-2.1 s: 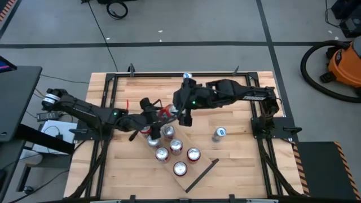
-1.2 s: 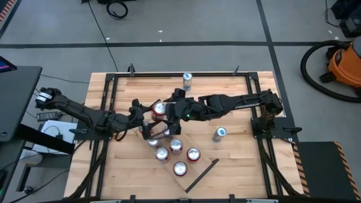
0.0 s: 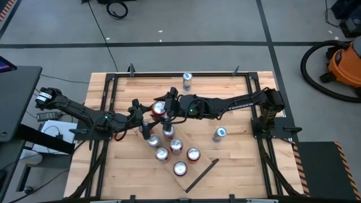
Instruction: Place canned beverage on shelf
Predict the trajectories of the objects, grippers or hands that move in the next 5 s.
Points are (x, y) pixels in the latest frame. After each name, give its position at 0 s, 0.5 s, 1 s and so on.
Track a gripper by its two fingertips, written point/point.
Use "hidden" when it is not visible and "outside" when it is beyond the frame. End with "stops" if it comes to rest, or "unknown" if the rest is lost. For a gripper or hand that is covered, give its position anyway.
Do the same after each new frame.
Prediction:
red soda can: (159, 111) (159, 110) (161, 108) (162, 108) (161, 112) (160, 114) (160, 115) (161, 116) (161, 117) stops
robot's left gripper: (157, 108)/(161, 120) (157, 108)/(161, 120) (156, 107)/(162, 122) (152, 106)/(158, 121) (141, 103)/(147, 118) stops
robot's right gripper: (151, 114)/(155, 98) (151, 113)/(155, 99) (153, 111)/(157, 97) (154, 112)/(158, 99) (154, 117)/(156, 103) (153, 118)/(155, 105) (154, 119)/(157, 107) (154, 119)/(157, 107) (155, 119)/(158, 107) (154, 120)/(157, 109) (154, 123)/(157, 110)

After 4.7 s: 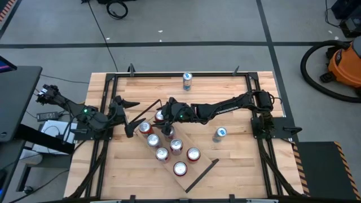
robot's left gripper: (140, 103)/(146, 118) (140, 103)/(146, 118) (140, 103)/(146, 118) (141, 104)/(146, 119) (142, 106)/(146, 121) (144, 114)/(144, 132) (153, 133)/(152, 153) (157, 156)/(157, 177) (160, 176)/(163, 194) (166, 174)/(172, 189) (168, 173)/(175, 186)
robot's right gripper: (154, 121)/(157, 110) (154, 123)/(157, 110) (154, 120)/(158, 107) (160, 120)/(164, 106) (175, 139)/(176, 123) (185, 158)/(186, 142) (201, 152)/(203, 137) (208, 154)/(208, 139) (208, 153)/(209, 138) (206, 153)/(207, 139) (204, 160)/(205, 146)

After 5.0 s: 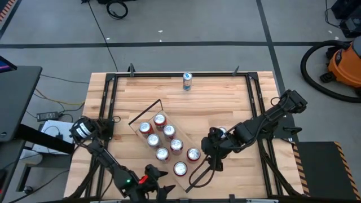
robot's left gripper: (168, 173)/(175, 186) (170, 174)/(178, 186) (170, 174)/(178, 186) (171, 173)/(178, 185) (171, 173)/(178, 185) (171, 173)/(178, 185) (170, 180)/(176, 194) (175, 188)/outside (180, 183)/(182, 192) (186, 191)/(186, 202) (187, 175)/(186, 185)
robot's right gripper: (204, 160)/(205, 146) (204, 160)/(204, 147) (202, 161)/(203, 148) (199, 163)/(200, 151) (194, 162)/(196, 150) (192, 160)/(194, 148) (197, 164)/(198, 151) (204, 163)/(203, 148) (205, 160)/(205, 145) (205, 160)/(205, 145) (201, 157)/(200, 142)

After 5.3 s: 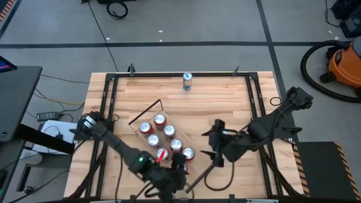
robot's left gripper: (189, 174)/(186, 184) (190, 167)/(184, 178) (189, 170)/(180, 181) (190, 168)/(181, 178) (187, 165)/(178, 176) (184, 164)/(176, 174) (183, 163)/(175, 173) (187, 165)/(179, 175) (199, 161)/(192, 172) (203, 155)/(196, 167) (202, 155)/(194, 166)
robot's right gripper: (201, 152)/(202, 136) (207, 143)/(213, 128) (206, 140)/(214, 125) (205, 139)/(213, 125) (202, 138)/(210, 124) stops

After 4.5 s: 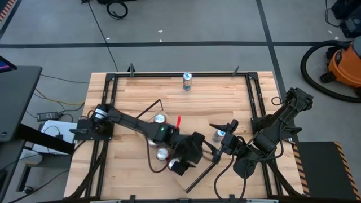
robot's left gripper: (203, 155)/(196, 167) (202, 155)/(194, 166) (199, 155)/(193, 164) (197, 155)/(191, 164) (195, 152)/(189, 162) (196, 151)/(190, 161) (197, 161)/(190, 170) (187, 168)/(179, 176) (183, 167)/(176, 175) (185, 167)/(177, 175) (170, 177)/(162, 186)

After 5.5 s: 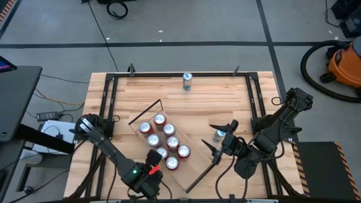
robot's left gripper: (155, 163)/(150, 172) (158, 157)/(153, 166) (154, 157)/(149, 166) (157, 154)/(152, 164) (167, 173)/(161, 184) (168, 175)/(163, 185) (170, 172)/(165, 182) (170, 168)/(165, 178) (177, 178)/(170, 188) (178, 171)/(171, 182) (164, 180)/(157, 190)
robot's right gripper: (202, 140)/(210, 126) (202, 140)/(210, 126) (202, 140)/(210, 126) (201, 140)/(209, 126) (201, 140)/(209, 126) (201, 140)/(209, 125) (201, 140)/(209, 125) (201, 140)/(209, 125) (201, 140)/(209, 126) (202, 141)/(209, 129) (211, 136)/(219, 126)

